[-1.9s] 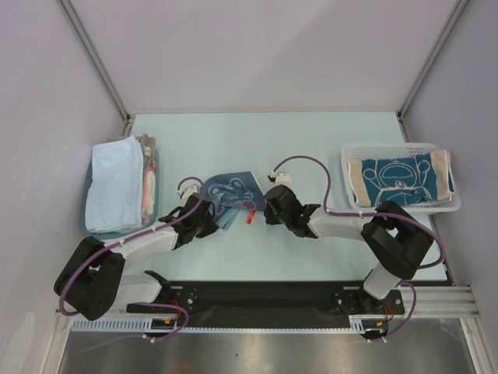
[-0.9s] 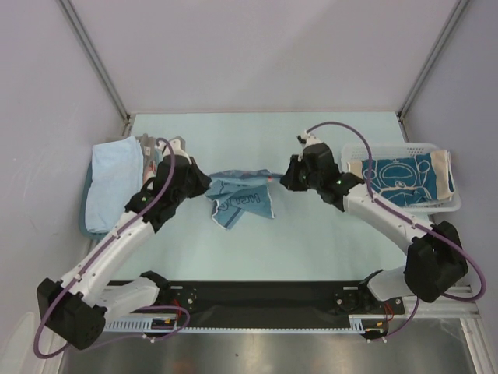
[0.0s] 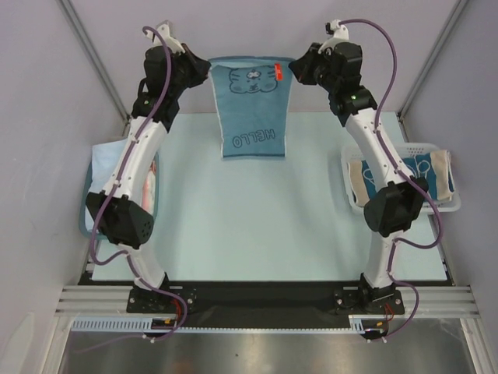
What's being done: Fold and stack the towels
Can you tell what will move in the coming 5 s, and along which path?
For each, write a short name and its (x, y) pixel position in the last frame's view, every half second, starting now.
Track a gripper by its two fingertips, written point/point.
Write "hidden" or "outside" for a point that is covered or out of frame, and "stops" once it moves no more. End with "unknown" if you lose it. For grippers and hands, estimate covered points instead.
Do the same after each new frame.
blue HELLO tiger towel: (252, 106) (254, 122) (259, 105) (257, 89) (260, 107) (257, 150) (260, 174) (262, 193) (263, 206) stops
robot's left gripper: (208, 63)/(208, 63) (211, 98)/(211, 98) (211, 57)/(211, 57) (218, 36)/(218, 36) (215, 79)/(215, 79) (215, 143)/(215, 143) (223, 201)/(223, 201) (220, 227)/(220, 227) (218, 242)/(226, 239) (217, 172)/(227, 167) (222, 157)/(232, 151)
robot's right gripper: (292, 65)/(292, 65) (294, 98)/(294, 98) (301, 58)/(302, 58) (301, 47)/(301, 47) (301, 83)/(301, 83) (295, 143)/(296, 143) (294, 208)/(294, 208) (298, 239)/(299, 239) (299, 249)/(307, 249) (303, 169)/(311, 173) (291, 157)/(298, 163)

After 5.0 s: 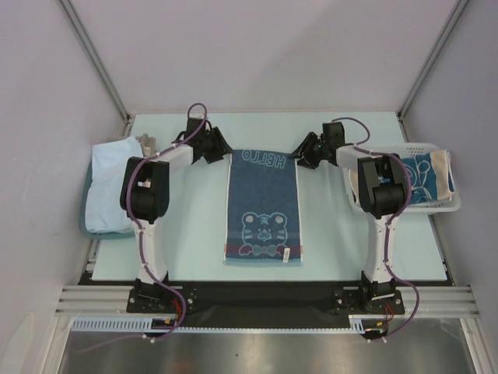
robot's left gripper: (223, 157)/(232, 151) (232, 151)/(238, 147) (235, 140)/(235, 140) (230, 148)/(234, 145) (234, 146)/(239, 143) (233, 150)/(239, 146) (236, 148)/(239, 147) (241, 142)/(241, 142) (237, 147)/(237, 147) (233, 194)/(236, 192) (226, 169)/(232, 166)
robot's right gripper: (291, 157)/(297, 163) (288, 151)/(292, 155) (290, 145)/(290, 145) (294, 151)/(294, 151) (293, 155)/(293, 155) (292, 153)/(292, 153) (292, 151)/(292, 151) (294, 145)/(294, 145) (300, 148)/(300, 148) (300, 191)/(304, 192) (304, 176)/(310, 178)

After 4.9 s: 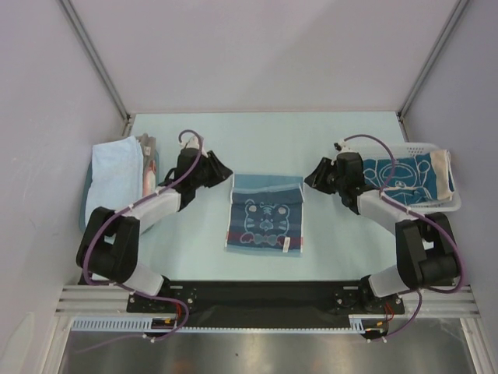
robot's left gripper: (225, 175)/(231, 172) (229, 185)/(236, 183) (232, 189)/(238, 187) (232, 190)/(237, 189) (230, 193)/(237, 191) (233, 193)/(234, 193) (232, 189)/(232, 189) (230, 182)/(230, 182) (232, 161)/(232, 161) (235, 192)/(235, 192) (236, 206)/(236, 206)
robot's right gripper: (305, 180)/(311, 182) (298, 182)/(303, 183) (298, 184)/(304, 185) (296, 184)/(302, 185) (296, 184)/(301, 185) (296, 186)/(299, 186) (298, 182)/(299, 182) (300, 178)/(300, 178) (302, 169)/(302, 169) (305, 193)/(307, 193) (308, 203)/(314, 204)

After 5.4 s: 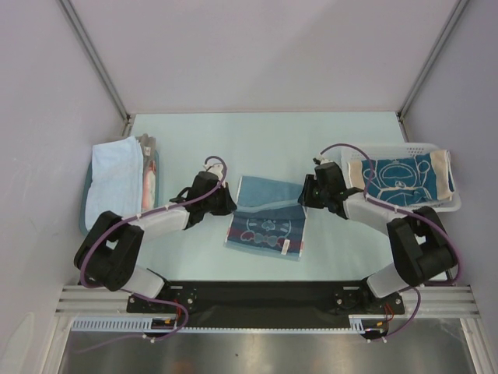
robot's left gripper: (235, 207)/(235, 207) (236, 207)/(236, 207) (237, 202)/(237, 202) (234, 196)/(234, 196) (232, 194)/(232, 194) (229, 202)/(229, 202) (227, 208)/(227, 208) (227, 214)/(227, 214) (225, 217)/(225, 217) (225, 221)/(225, 221) (225, 225)/(225, 225)
robot's right gripper: (299, 200)/(305, 201) (299, 201)/(304, 202) (302, 197)/(302, 197) (304, 193)/(304, 193) (304, 198)/(304, 198) (302, 206)/(302, 206) (303, 212)/(303, 212) (303, 219)/(303, 219) (303, 221)/(303, 221) (304, 228)/(304, 228) (304, 235)/(304, 235)

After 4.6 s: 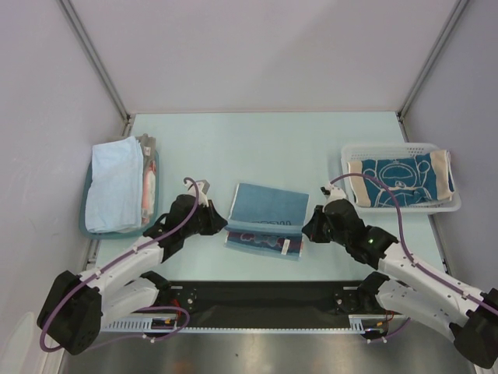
robot's left gripper: (225, 222)/(225, 222) (225, 225)/(225, 225) (225, 224)/(225, 224) (220, 225)/(225, 224) (230, 217)/(235, 217) (234, 222)/(240, 222) (239, 227)/(244, 228) (242, 237)/(247, 238) (241, 242)/(246, 243) stops
robot's right gripper: (304, 229)/(304, 229) (304, 235)/(304, 235) (305, 235)/(305, 235) (305, 241)/(311, 241) (297, 228)/(306, 228) (292, 226)/(299, 226) (292, 229)/(299, 229) (295, 228)/(302, 228) (293, 228)/(300, 228) (290, 229)/(298, 228) (289, 230)/(296, 230)

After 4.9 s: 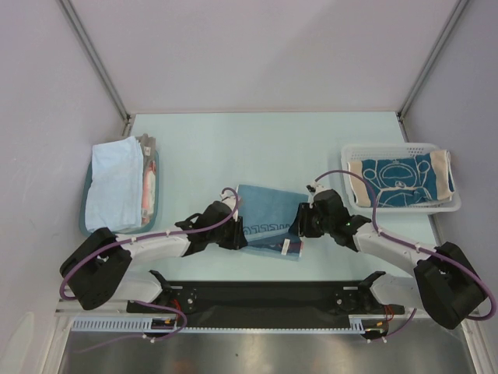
robot's left gripper: (242, 242)/(247, 243) (242, 242)/(247, 243) (242, 242)/(247, 243) (242, 242)/(247, 243) (249, 227)/(255, 228) (264, 225)/(270, 226) (275, 226)/(280, 227) (275, 220)/(281, 222) (282, 224)/(287, 225) (282, 240)/(286, 241) (273, 241)/(277, 243)
robot's right gripper: (289, 230)/(297, 230) (289, 232)/(294, 232) (292, 231)/(296, 231) (291, 229)/(295, 230) (292, 227)/(293, 227) (293, 233)/(293, 233) (294, 233)/(294, 233) (293, 227)/(293, 227) (292, 229)/(293, 229) (293, 229)/(295, 228) (301, 223)/(307, 223)

